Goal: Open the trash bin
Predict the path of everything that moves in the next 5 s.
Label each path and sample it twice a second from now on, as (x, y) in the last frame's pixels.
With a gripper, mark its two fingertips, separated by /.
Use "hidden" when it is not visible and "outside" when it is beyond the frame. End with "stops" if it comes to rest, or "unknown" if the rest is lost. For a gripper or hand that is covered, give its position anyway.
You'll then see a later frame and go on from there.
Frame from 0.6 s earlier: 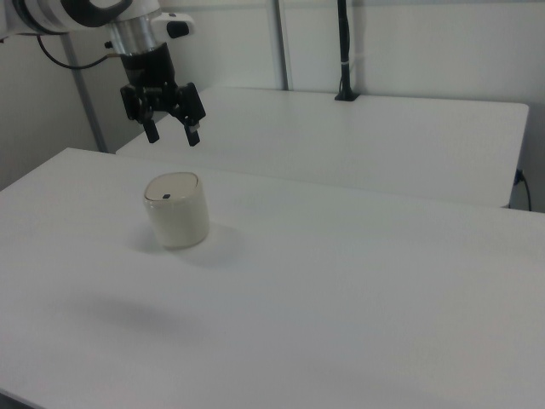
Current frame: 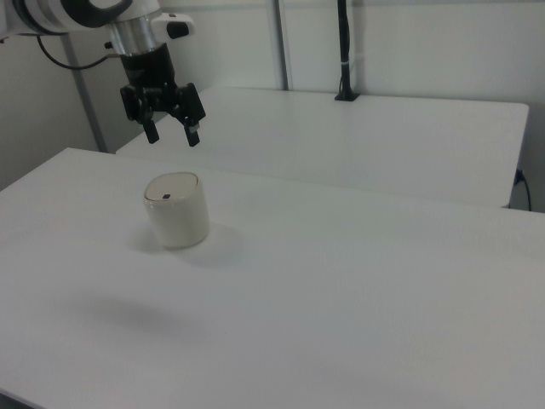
small cream trash bin: (176, 210) (176, 210) (176, 210) (176, 210) (176, 210) (176, 210) (176, 210) (175, 210) (175, 206) (175, 202) (175, 199)
gripper: (194, 143)/(157, 141) (194, 143)/(158, 141) (191, 148)/(163, 146) (176, 154)/(176, 154) (170, 161)/(169, 161) (167, 173)/(167, 173) (169, 184)/(169, 184) (170, 192)/(170, 192) (168, 186)/(167, 186) (166, 159)/(165, 159) (167, 150)/(167, 149)

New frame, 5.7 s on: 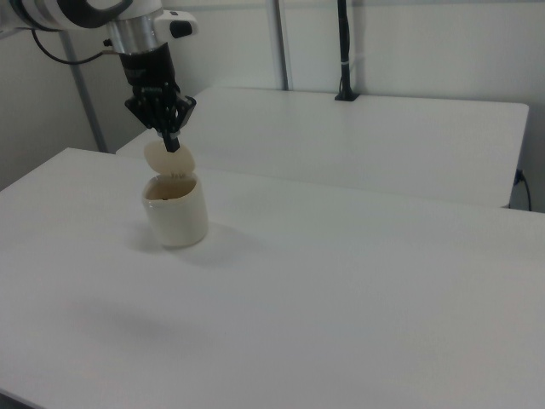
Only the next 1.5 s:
gripper: (175, 148)/(175, 148) (176, 149)/(174, 149) (189, 149)/(164, 147) (198, 145)/(158, 143)

